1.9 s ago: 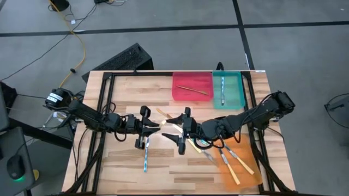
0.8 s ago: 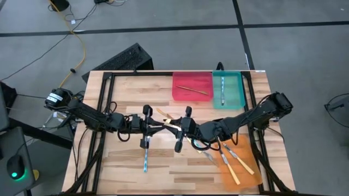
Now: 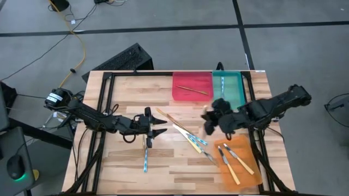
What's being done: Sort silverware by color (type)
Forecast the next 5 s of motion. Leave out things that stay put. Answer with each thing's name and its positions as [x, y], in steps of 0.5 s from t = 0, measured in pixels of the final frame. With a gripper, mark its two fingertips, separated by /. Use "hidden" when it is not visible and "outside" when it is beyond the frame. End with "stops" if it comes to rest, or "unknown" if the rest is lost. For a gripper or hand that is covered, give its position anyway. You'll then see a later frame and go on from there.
cream-handled knife: [205, 119] [225, 153] [230, 161] stops
robot's left gripper: [167, 123]/[168, 129] [167, 124]/[168, 130] [167, 124]/[168, 130] [167, 124]/[168, 130] [167, 124]/[167, 130] [166, 127]/[167, 133] [156, 148]/[153, 154] [148, 158]/[144, 162] [148, 157]/[144, 161] stops
robot's right gripper: [201, 116]/[203, 115] [222, 143]/[224, 142] [225, 154]/[227, 152] [225, 154]/[227, 153] [224, 154]/[229, 150] [223, 153]/[228, 150] stops

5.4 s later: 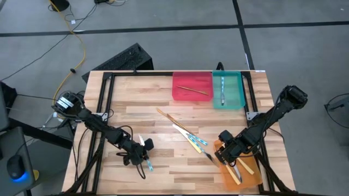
blue patterned knife: [146, 152] [147, 151] [147, 151] [147, 151] [147, 151] [148, 151] [152, 149] [156, 146] [149, 141] [144, 135] [141, 137]
robot's left gripper: [148, 158]/[147, 158] [152, 156]/[152, 156] [154, 157]/[154, 157] [156, 154]/[153, 158] [155, 157]/[152, 160] [157, 156]/[156, 157] [164, 153]/[163, 153] [168, 149]/[168, 150] [158, 141]/[158, 142] [151, 135]/[151, 136] [147, 138]/[146, 139]
robot's right gripper: [221, 154]/[226, 150] [220, 155]/[224, 151] [215, 155]/[219, 151] [215, 155]/[219, 151] [215, 155]/[219, 151] [215, 155]/[219, 151] [214, 153]/[218, 149] [205, 153]/[208, 149] [190, 145]/[191, 139] [178, 133]/[180, 124] [159, 139]/[160, 128]

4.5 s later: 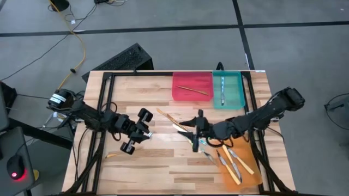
blue patterned knife: [144, 135] [141, 137] [139, 139] [149, 143] [150, 143] [152, 144] [155, 144] [158, 139] [170, 120] [195, 99] [213, 94]
robot's left gripper: [151, 135]/[151, 136] [147, 138]/[146, 139] [144, 141]/[144, 142] [156, 148]/[155, 149] [156, 149]/[155, 150] [156, 149]/[155, 150] [157, 146]/[152, 150] [157, 141]/[151, 145] [175, 129]/[171, 132] [180, 128]/[179, 131] [180, 128]/[179, 131]
robot's right gripper: [178, 133]/[180, 124] [159, 139]/[160, 128] [156, 143]/[154, 131] [154, 151]/[151, 140] [154, 148]/[154, 146] [154, 148]/[154, 148] [158, 150]/[158, 150] [172, 141]/[172, 141] [182, 128]/[182, 128] [201, 109]/[201, 109] [224, 97]/[224, 97]

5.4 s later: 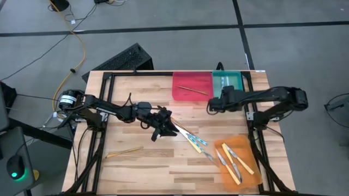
cream-handled knife: [188, 139] [188, 139] [188, 139] [188, 139] [188, 139] [188, 139] [188, 139] [187, 139] [185, 140] [181, 145] [181, 145]
robot's left gripper: [179, 132]/[178, 135] [179, 133]/[177, 137] [179, 132]/[177, 136] [170, 150]/[167, 153] [168, 147]/[166, 151] [176, 140]/[173, 146] [185, 137]/[182, 143] [186, 135]/[182, 140] [183, 139]/[180, 143] [175, 140]/[172, 144] [171, 120]/[170, 124]
robot's right gripper: [230, 96]/[230, 96] [226, 96]/[227, 96] [225, 95]/[227, 94] [215, 94]/[220, 92] [206, 111]/[209, 108] [200, 137]/[201, 132] [198, 145]/[199, 139] [199, 148]/[200, 143] stops

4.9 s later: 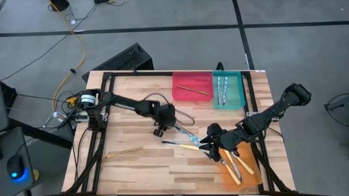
gold knife: [181, 126] [181, 126] [182, 125] [188, 121] stops
gold knife: [170, 119] [170, 119] [170, 118] [169, 117] [170, 114] [171, 110] [164, 109] [161, 114] stops
robot's left gripper: [172, 124]/[170, 128] [167, 114]/[165, 118] [165, 116]/[164, 119] [165, 118]/[165, 118] [167, 115]/[167, 115] [171, 110]/[171, 110] [162, 109]/[162, 109] [160, 117]/[160, 117] stops
robot's right gripper: [199, 148]/[200, 143] [199, 148]/[200, 143] [199, 147]/[200, 141] [198, 145]/[200, 140] [198, 143]/[199, 137] [199, 136]/[202, 131] [189, 132]/[193, 127] [168, 121]/[171, 114] [160, 121]/[164, 109] [158, 114]/[161, 107] [159, 111]/[159, 111]

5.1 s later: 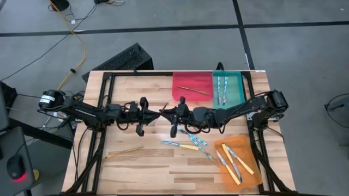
gold knife: [161, 113] [168, 103] [184, 87] [192, 81] [194, 85] [193, 89] [191, 89] [189, 91] stops
robot's left gripper: [161, 115]/[161, 116] [161, 112]/[162, 116] [159, 113]/[161, 118] [159, 113]/[160, 118] [158, 114]/[160, 118] [158, 114]/[160, 118] [158, 114]/[160, 118] [157, 115]/[159, 120] [158, 123]/[158, 128] [152, 139]/[152, 144] [143, 142]/[143, 147]
robot's right gripper: [159, 110]/[159, 110] [166, 102]/[167, 101] [184, 84]/[185, 83] [193, 77]/[193, 76] [191, 83]/[192, 82] [190, 87]/[190, 86] [189, 89]/[190, 87] [188, 90]/[189, 88] [186, 86]/[189, 82] [194, 101]/[197, 96] [196, 117]/[198, 111]

